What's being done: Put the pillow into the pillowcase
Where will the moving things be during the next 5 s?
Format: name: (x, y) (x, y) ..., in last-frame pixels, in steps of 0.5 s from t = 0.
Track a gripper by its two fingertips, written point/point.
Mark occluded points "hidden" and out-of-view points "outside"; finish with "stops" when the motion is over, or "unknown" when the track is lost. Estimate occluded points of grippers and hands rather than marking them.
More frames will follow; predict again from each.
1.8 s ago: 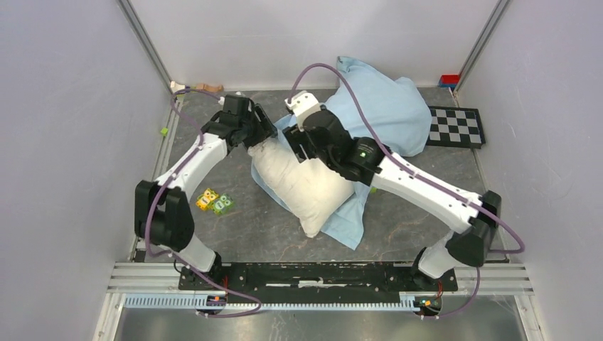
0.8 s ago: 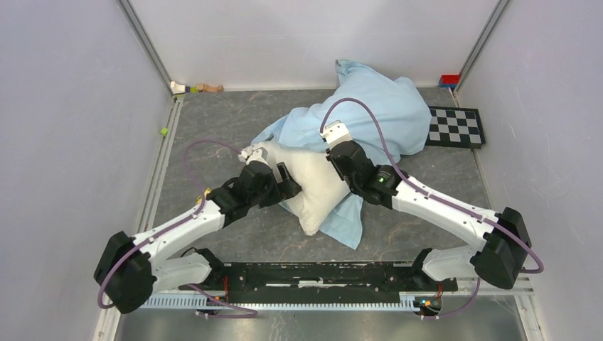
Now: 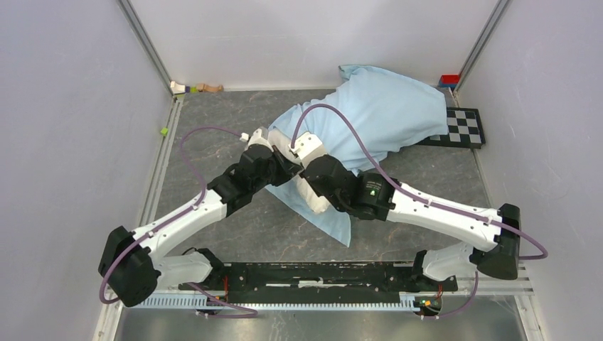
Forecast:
white pillow: (354, 137) (362, 139) (360, 146) (360, 146) (356, 140) (338, 130) (333, 91) (331, 60) (327, 76) (315, 96) (315, 96)
light blue pillowcase: (364, 132) (373, 134) (373, 139) (373, 139) (371, 141) (351, 143) (333, 119) (304, 100) (330, 113) (328, 126) (329, 126)
small green cube: hidden hidden hidden hidden (372, 189) (371, 188) (370, 189) (300, 211) (187, 248) (172, 252) (172, 252)
robot's left gripper: (300, 167)/(300, 167) (305, 178)/(305, 178) (272, 190)/(285, 183) (243, 190)/(259, 176) (257, 193)/(272, 180) (275, 191)/(292, 178) (295, 148)/(295, 148) outside (287, 6)/(287, 6) (269, 34)/(269, 34) (269, 34)/(269, 34)
robot's right gripper: (312, 171)/(312, 171) (303, 180)/(305, 179) (297, 167)/(321, 145) (293, 178)/(308, 155) (304, 139)/(304, 139) (317, 101)/(317, 101) (329, 84)/(329, 84) (381, 33)/(381, 33) (359, 40)/(360, 40) (321, 64)/(353, 52) (311, 68)/(342, 61)

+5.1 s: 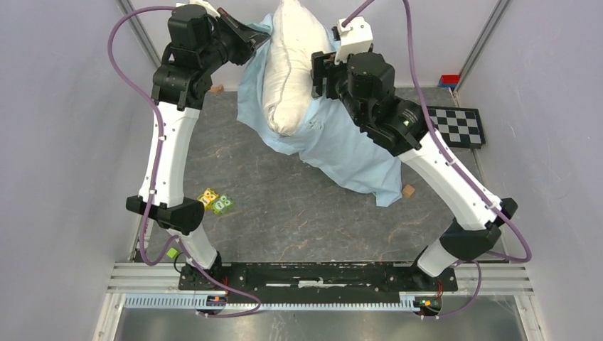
white pillow: (316, 96) (316, 96) (317, 97) (318, 97) (317, 95) (300, 72) (310, 72) (328, 70) (340, 95) (354, 157) (349, 179)
light blue pillowcase: (329, 126) (330, 126) (330, 126) (330, 126) (327, 125) (288, 111) (306, 112) (333, 113) (363, 130) (385, 177) (383, 192)
robot's left gripper: (269, 35)/(269, 35) (268, 35)/(268, 35) (268, 36)/(268, 36) (267, 36)/(267, 36) (270, 37)/(270, 37) outside outside (287, 3)/(287, 3) (290, 42)/(290, 42) (303, 128)/(303, 128) (282, 135)/(282, 135)
robot's right gripper: (314, 69)/(343, 63) (331, 66)/(357, 62) (321, 76)/(346, 71) (338, 82)/(342, 81) (349, 72)/(349, 72) (373, 33)/(373, 33) (379, 28)/(379, 28) (399, 4)/(399, 4) outside outside (322, 52)/(326, 51)

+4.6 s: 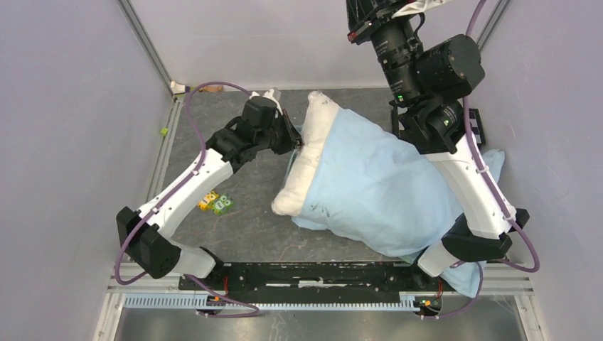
white pillow: (362, 177) (344, 180) (327, 182) (329, 180) (340, 175) (349, 172) stops
light blue pillowcase: (394, 192) (378, 193) (363, 193) (362, 187) (368, 178) (375, 172) (379, 172) stops
robot's left gripper: (306, 141)/(306, 141) (271, 134)/(271, 134) (260, 147)/(260, 147) (261, 158)/(261, 158) (287, 173)/(287, 173) (260, 180)/(261, 180) (249, 183)/(259, 174) (244, 193)/(255, 183) (242, 198)/(253, 187) (239, 202)/(251, 189) (246, 190)/(259, 177)
robot's right gripper: outside (325, 91)/(350, 83) (357, 161)/(386, 156) (362, 153)/(362, 153) (382, 122)/(382, 122) (386, 128)/(390, 127) (298, 141)/(323, 123) (280, 154)/(298, 134) (260, 151)/(277, 129) (276, 157)/(290, 137) (288, 145)/(288, 145)

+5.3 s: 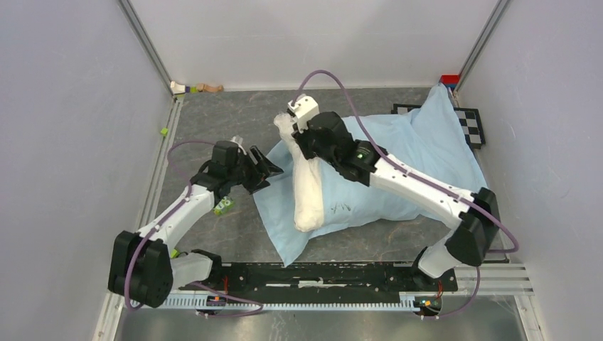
white pillow: (361, 171) (368, 175) (370, 175) (371, 176) (371, 176) (377, 178) (383, 179) (383, 185) (382, 191) stops
light blue pillowcase: (379, 173) (380, 178) (382, 179) (383, 179) (384, 179) (387, 180) (389, 181) (391, 183) stops
robot's left gripper: (269, 182)/(282, 171) (295, 184)/(307, 174) (310, 187)/(320, 180) (312, 178)/(312, 178) (312, 188)/(328, 180) (327, 175)/(329, 174) (314, 181)/(314, 181) (310, 203)/(310, 203) (308, 203)/(313, 201) (303, 207)/(312, 203) (310, 201)/(312, 200)
robot's right gripper: (297, 139)/(297, 139) (304, 144)/(304, 144) (304, 142)/(304, 142) (306, 140)/(306, 140) (304, 141)/(304, 141) (308, 137)/(308, 137) (331, 135)/(331, 135) (309, 169)/(309, 169) stops

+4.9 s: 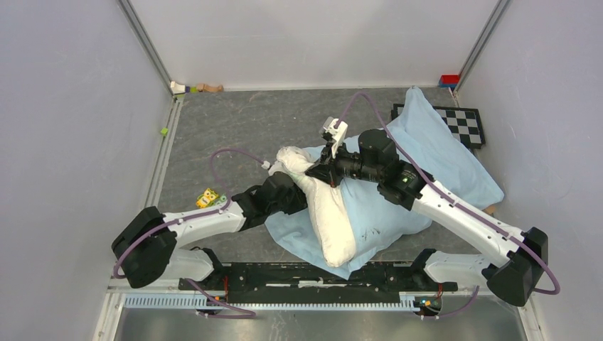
white pillow: (381, 193) (381, 193) (381, 192) (384, 194) (388, 196) (390, 195) (392, 194) (392, 195) (393, 198) (394, 196) (396, 193)
light blue pillowcase: (394, 187) (394, 187) (394, 187) (397, 187) (401, 187) (403, 186) (404, 186) stops
robot's left gripper: (310, 202)/(313, 200) (302, 204)/(310, 200) (306, 201)/(306, 201) (280, 215)/(280, 215) (285, 211)/(290, 208) (291, 207)/(305, 203) (291, 205)/(305, 201) (294, 204)/(296, 203) (278, 186)/(278, 186) (288, 201)/(300, 196) (299, 199)/(311, 195)
robot's right gripper: (306, 170)/(306, 170) (307, 169)/(307, 169) (308, 167)/(308, 167) (313, 178)/(313, 178) (311, 181)/(311, 181) (311, 181)/(311, 181) (312, 179)/(312, 179) (312, 180)/(312, 180) (311, 191)/(311, 191) (314, 181)/(314, 181) (315, 179)/(315, 179)

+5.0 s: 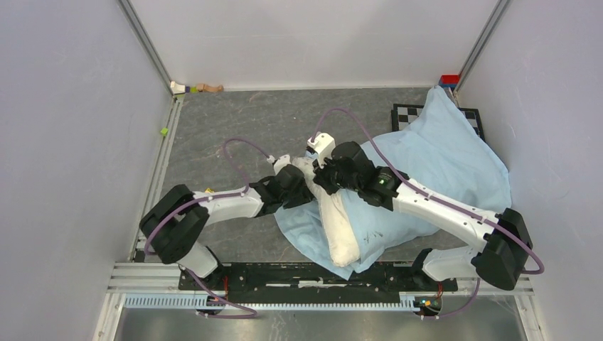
white pillow: (396, 193) (396, 193) (386, 194) (377, 194) stops
robot's left gripper: (299, 199)/(311, 195) (300, 197)/(300, 197) (282, 182)/(282, 182) (280, 164)/(280, 164) (274, 161)/(274, 161) (279, 192)/(288, 189) (283, 186)/(294, 182) (281, 189)/(282, 189) (283, 183)/(283, 183) (280, 185)/(280, 185) (280, 174)/(280, 174)
robot's right gripper: (315, 179)/(315, 179) (316, 179)/(316, 179) (311, 185)/(311, 185) (304, 181)/(304, 181) (306, 182)/(306, 182) (306, 182)/(306, 182) (306, 181)/(306, 181) (307, 180)/(307, 180) (279, 177)/(289, 161) (286, 190)/(293, 173) (298, 183)/(298, 183)

